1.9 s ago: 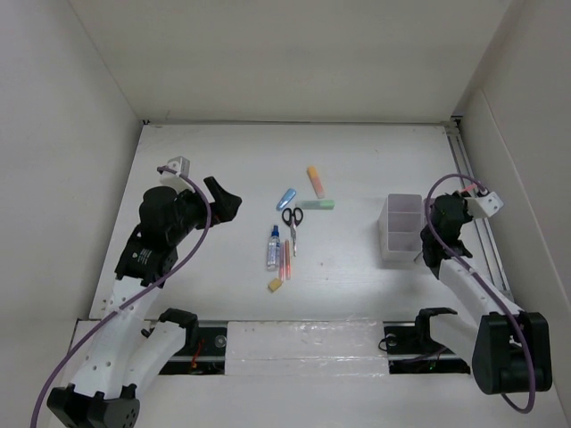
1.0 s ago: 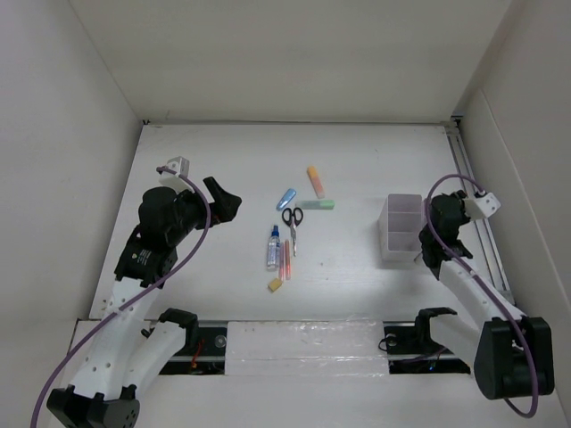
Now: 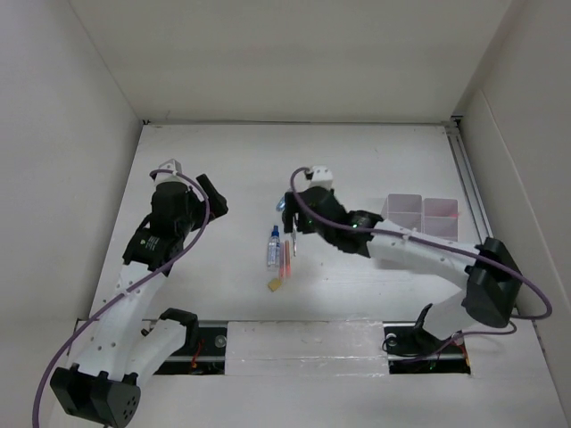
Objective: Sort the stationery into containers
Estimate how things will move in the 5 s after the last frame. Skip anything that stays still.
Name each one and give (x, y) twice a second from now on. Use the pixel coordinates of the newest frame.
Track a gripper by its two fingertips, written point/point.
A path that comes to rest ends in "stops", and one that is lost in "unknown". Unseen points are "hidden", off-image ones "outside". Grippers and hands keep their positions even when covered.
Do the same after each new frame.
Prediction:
orange pen: (287, 259) (287, 259) (287, 259) (287, 259) (287, 259) (286, 259) (287, 259) (298, 253) (345, 213) (440, 176) hidden
robot's right gripper: (285, 216)/(309, 213) (286, 238)/(299, 237) (286, 247)/(293, 246) (285, 248)/(292, 248) (286, 249)/(291, 249) (284, 249)/(289, 248) (284, 251)/(286, 251) (291, 251)/(293, 251) (355, 189)/(357, 189) (451, 168)/(453, 169) (480, 178)/(482, 180)

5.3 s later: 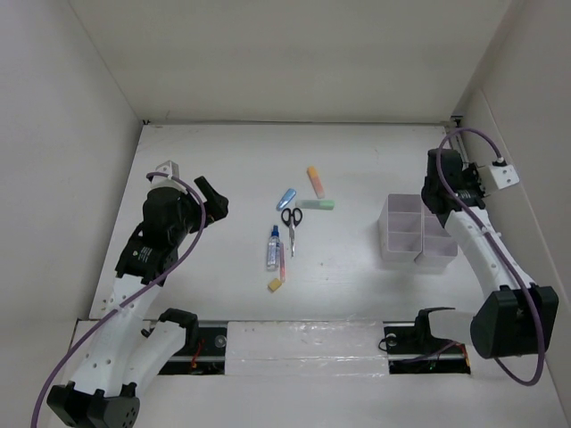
robot's left gripper: (196, 211)/(226, 199) (196, 210)/(226, 198) (197, 210)/(226, 198) (196, 210)/(225, 198) (175, 214)/(204, 195) (178, 214)/(207, 196) (182, 215)/(212, 197) stops
robot's right gripper: (478, 186)/(479, 188) (471, 194)/(472, 196) (466, 191)/(468, 195) (432, 174)/(448, 194) (297, 206)/(324, 208) (277, 241)/(301, 240) (278, 257)/(299, 255) (281, 263)/(300, 261) (285, 261)/(300, 260) (288, 260)/(294, 259) (291, 262)/(293, 261)

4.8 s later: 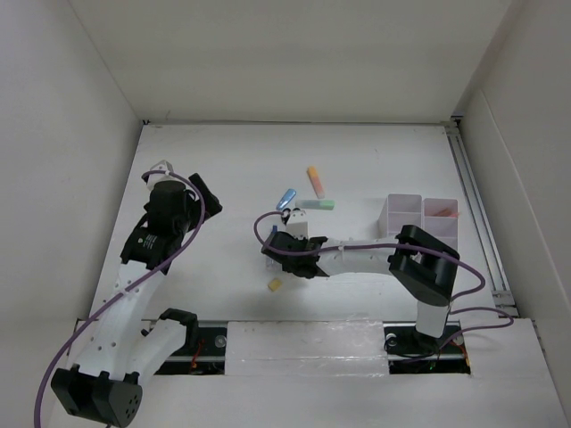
purple and pink pen: hidden (308, 259) (376, 209) (418, 178) hidden hidden (459, 193) hidden hidden hidden hidden
robot's right gripper: (290, 260)/(292, 260) (295, 270)/(298, 269) (340, 211)/(342, 211) (454, 185)/(456, 187) (478, 196)/(480, 199) (465, 188)/(466, 190) (454, 196)/(455, 198) (453, 196)/(454, 198) (448, 196)/(449, 198) (445, 196)/(446, 198) (442, 196)/(447, 203)

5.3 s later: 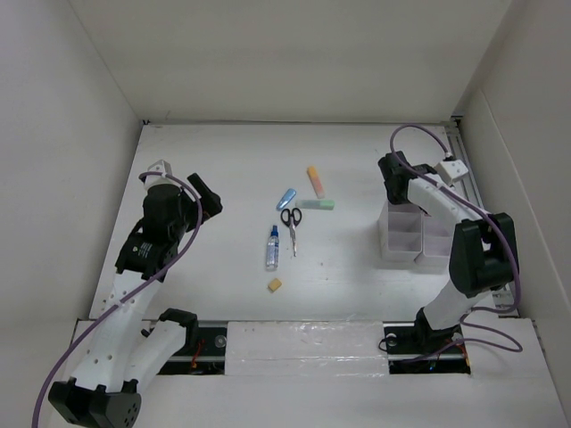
orange highlighter: (316, 182) (316, 182) (316, 182) (316, 182) (316, 182) (316, 182) (315, 182) (323, 178) (343, 136) hidden hidden
robot's right gripper: (442, 196)/(446, 202) (396, 161)/(425, 179) (319, 184)/(349, 180) (300, 182)/(326, 176) (299, 179)/(324, 173) (305, 179)/(324, 175) (311, 182)/(320, 180) (315, 188)/(320, 186) (353, 139)/(360, 139) (420, 170)/(426, 175) (431, 186)/(435, 193)

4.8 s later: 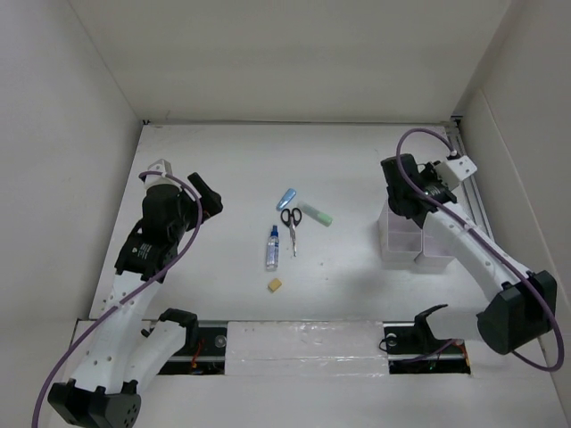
orange highlighter: hidden hidden hidden (419, 192) (415, 193) hidden hidden hidden hidden hidden (402, 209)
robot's left gripper: (188, 210)/(218, 195) (189, 209)/(219, 194) (189, 209)/(219, 195) (189, 209)/(219, 195) (190, 209)/(220, 195) (191, 209)/(220, 195) (179, 214)/(208, 196) (174, 217)/(202, 197) (180, 215)/(209, 197) stops
robot's right gripper: (435, 182)/(441, 188) (416, 189)/(421, 195) (420, 187)/(425, 193) (418, 189)/(423, 194) (414, 189)/(418, 195) (407, 184)/(419, 198) (332, 184)/(364, 188) (300, 195)/(324, 180) (299, 219)/(315, 202) (304, 214)/(317, 199) (308, 215)/(316, 207)

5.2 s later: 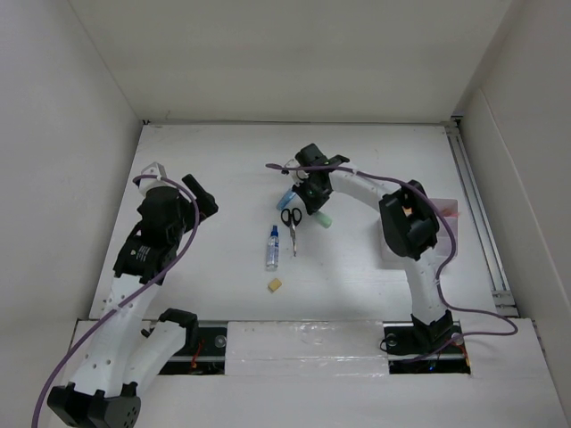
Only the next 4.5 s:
green highlighter: (316, 214) (319, 191) hidden hidden hidden hidden hidden hidden hidden hidden
robot's right gripper: (312, 211)/(313, 210) (312, 176)/(318, 172) (408, 165)/(414, 170) (436, 176)/(441, 182) (428, 178)/(433, 184) (422, 180)/(426, 185) (420, 185)/(424, 191) (418, 187)/(422, 193) (412, 184)/(422, 197) (348, 157)/(381, 165)

